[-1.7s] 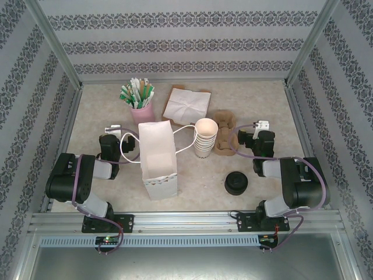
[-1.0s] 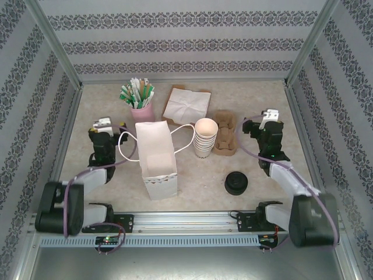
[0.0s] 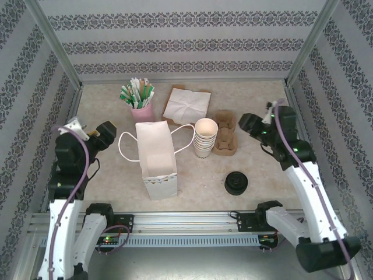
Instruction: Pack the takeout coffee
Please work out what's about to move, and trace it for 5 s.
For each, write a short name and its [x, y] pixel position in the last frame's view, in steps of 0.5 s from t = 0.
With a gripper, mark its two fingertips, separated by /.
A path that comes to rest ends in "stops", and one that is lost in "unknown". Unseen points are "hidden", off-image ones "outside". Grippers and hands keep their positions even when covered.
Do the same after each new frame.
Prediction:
black paper coffee cup: [206, 131] [206, 131] [206, 131] [206, 131] [205, 131] [206, 130] [209, 124] [216, 127] [212, 163] [203, 174] [206, 173]
robot's left gripper: [97, 132]/[111, 123] [105, 138]/[116, 132] [108, 140]/[118, 134] [109, 141]/[119, 135] [110, 141]/[119, 136] [110, 141]/[119, 136] [110, 143]/[119, 137] [105, 143]/[113, 136] [104, 144]/[111, 137] stops
robot's right gripper: [242, 119]/[252, 125] [218, 127]/[225, 128] [216, 126]/[221, 127] [215, 125]/[220, 127] [215, 126]/[220, 127] [216, 127]/[217, 127] [220, 118]/[221, 118] [235, 119]/[236, 119] [221, 161]/[222, 161] [213, 168]/[214, 168] [215, 168]/[220, 167]

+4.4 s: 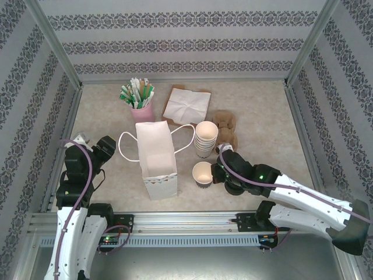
black plastic lid: [237, 181] [237, 181] [237, 181] [237, 181] [236, 181] [235, 181] [235, 179] [237, 172] [233, 168] [221, 171] [210, 173]
robot's left gripper: [104, 145]/[111, 138] [105, 146]/[112, 139] [104, 147]/[113, 141] [109, 148]/[118, 142] stops
robot's right gripper: [213, 168]/[214, 168] [214, 167]/[217, 167] [225, 160]/[241, 160] [231, 177]/[247, 178] [228, 179]/[245, 180] [228, 180]/[245, 181] [229, 180]/[244, 180] [231, 174]/[246, 176] [226, 165]/[241, 164] [206, 171]/[221, 167] [204, 173]/[219, 169]

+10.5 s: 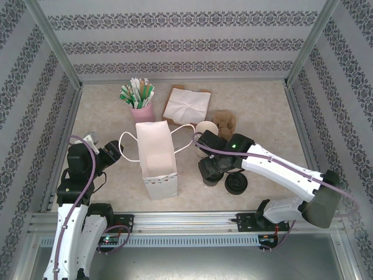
robot's right gripper: [206, 170]/[222, 165] [208, 165]/[225, 171] [208, 164]/[223, 177] [205, 163]/[221, 177] [205, 163]/[220, 177] [207, 164]/[219, 175] [209, 166]/[224, 171] [210, 168]/[225, 169] stops

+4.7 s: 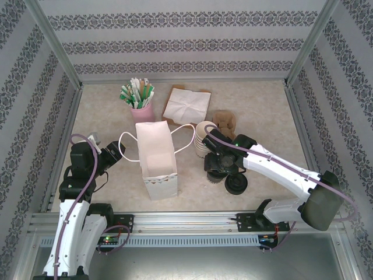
brown pulp cup carrier: [225, 132] [225, 132] [225, 132] [225, 132] [225, 132] [225, 132] [225, 132] [225, 132] [225, 131] [227, 127] [232, 120]
robot's right gripper: [210, 167]/[227, 168] [208, 164]/[226, 165] [213, 155]/[231, 156] [239, 128]/[249, 131] [223, 125]/[231, 126] [219, 127]/[228, 127] [220, 128]/[229, 129] [221, 130]/[229, 131] [221, 130]/[229, 131] [221, 127]/[229, 128] [227, 122]/[235, 124]

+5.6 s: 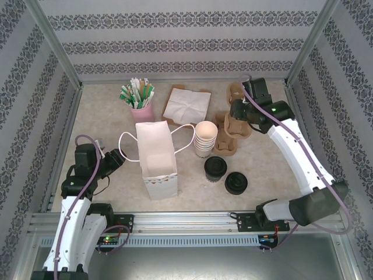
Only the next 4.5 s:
brown pulp cup carrier: [238, 111] [216, 102] [196, 101] [179, 113] [172, 127] [174, 134] [176, 139] [178, 144] stops
white paper bag: [157, 160] [160, 161] [166, 160] [180, 157] stops
robot's left gripper: [119, 158]/[124, 154] [136, 173]/[143, 169] [147, 184]/[153, 181] [162, 182]/[169, 179] [150, 171]/[160, 167] [131, 158]/[146, 155] [121, 146]/[141, 145] [125, 134]/[146, 136] [130, 130]/[149, 132] [135, 127]/[152, 127]
robot's right gripper: [235, 109]/[243, 111] [217, 97]/[226, 96] [189, 103]/[198, 101] [174, 115]/[184, 111] [169, 129]/[177, 124] [172, 135]/[180, 131] [173, 140]/[181, 136] [175, 145]/[183, 141] stops

